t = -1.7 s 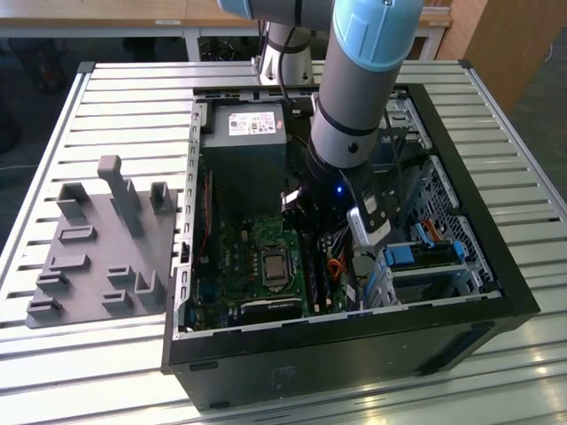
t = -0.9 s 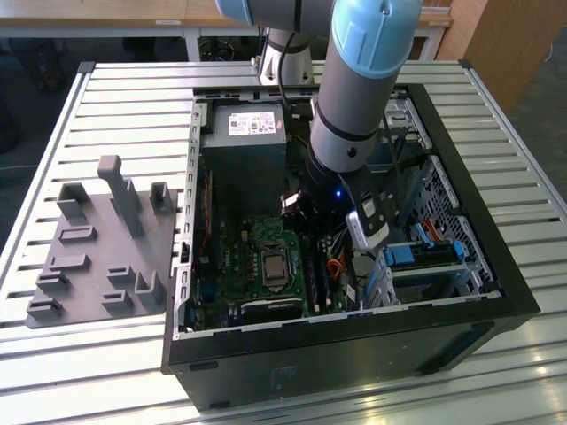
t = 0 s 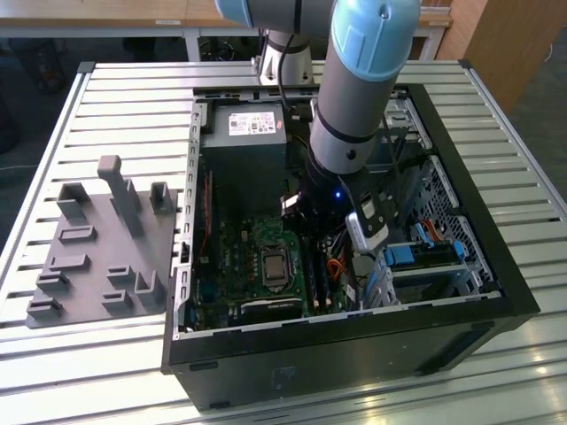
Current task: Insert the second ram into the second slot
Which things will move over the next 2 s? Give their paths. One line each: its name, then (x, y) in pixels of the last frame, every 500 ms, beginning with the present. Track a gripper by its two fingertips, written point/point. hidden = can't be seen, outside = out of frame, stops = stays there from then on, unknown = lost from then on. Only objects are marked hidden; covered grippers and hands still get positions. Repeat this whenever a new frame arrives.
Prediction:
black robot gripper: (310, 252)/(315, 251) (311, 246)/(315, 245) (311, 243)/(316, 243) (312, 241)/(317, 240) (313, 238)/(317, 237)

